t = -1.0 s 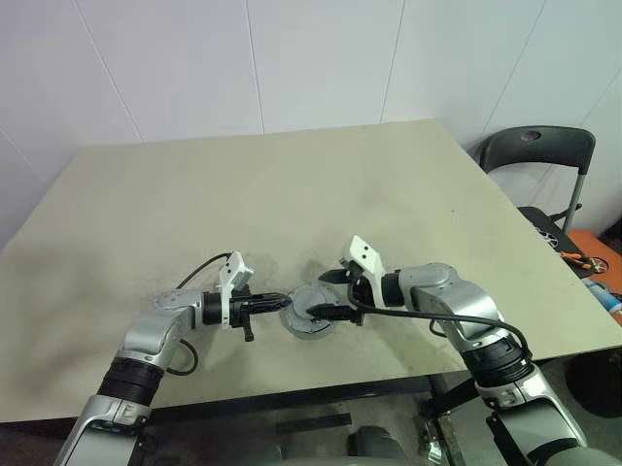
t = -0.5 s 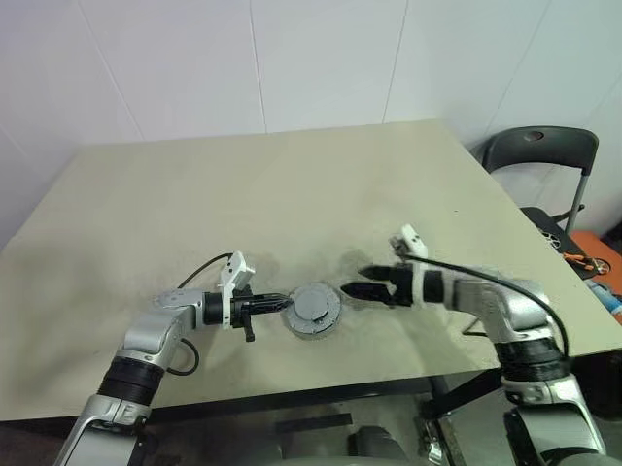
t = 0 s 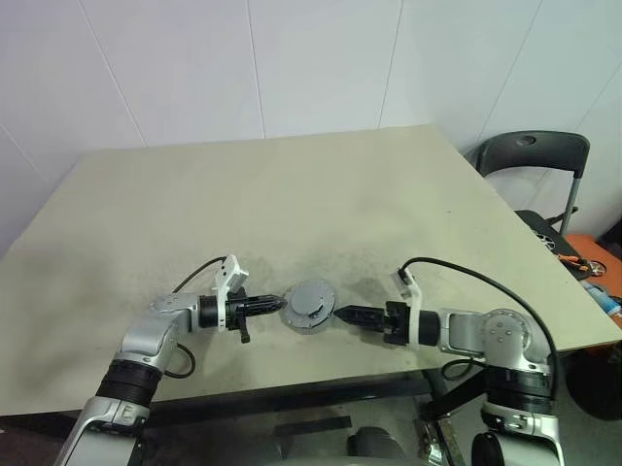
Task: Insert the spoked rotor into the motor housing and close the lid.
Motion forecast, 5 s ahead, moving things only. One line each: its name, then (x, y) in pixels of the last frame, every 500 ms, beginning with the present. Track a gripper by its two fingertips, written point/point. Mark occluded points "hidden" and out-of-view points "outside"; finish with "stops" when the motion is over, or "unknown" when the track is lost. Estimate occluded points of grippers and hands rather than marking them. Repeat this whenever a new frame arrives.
grey round motor housing with lid: (309, 306) (307, 306) (301, 304) (298, 289) (297, 245) (290, 227) (287, 227) (284, 231) stops
left gripper: (287, 301)/(283, 306) (285, 301)/(280, 307) (284, 298)/(278, 304) (240, 202)/(234, 214) (245, 243)/(240, 253) (247, 236)/(244, 252) (251, 222)/(251, 239) (250, 213)/(253, 232) (254, 224)/(255, 243) (271, 222)/(269, 246) (281, 209)/(276, 239)
right gripper: (333, 312)/(341, 317) (296, 301)/(311, 310) (298, 296)/(310, 306) (298, 276)/(309, 293) (299, 231)/(307, 250) (293, 212)/(301, 234) (289, 211)/(297, 233) (286, 215)/(293, 237) stops

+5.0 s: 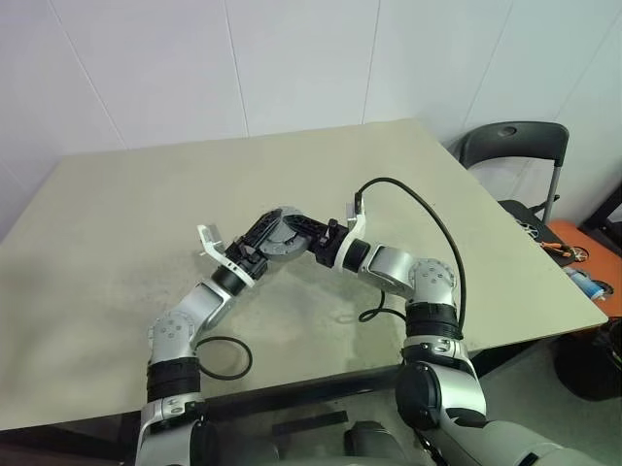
grey round motor housing with lid: (284, 233) (285, 234) (284, 235) (285, 237) (287, 225) (287, 221) (258, 221) (181, 233) (138, 252) (124, 265) (121, 267)
left gripper: (281, 209)/(276, 239) (277, 217)/(274, 244) (283, 223)/(278, 246) (284, 223)/(280, 246) (284, 208)/(281, 233) (284, 203)/(281, 229) (255, 204)/(254, 229) (178, 216)/(180, 240) (143, 237)/(145, 258) (87, 255)/(87, 270) (35, 253)/(35, 264)
right gripper: (283, 218)/(293, 240) (285, 219)/(294, 241) (285, 220)/(294, 241) (286, 221)/(294, 242) (285, 211)/(293, 235) (286, 207)/(293, 233) (301, 199)/(308, 224) (297, 205)/(306, 228) (290, 215)/(301, 237) stops

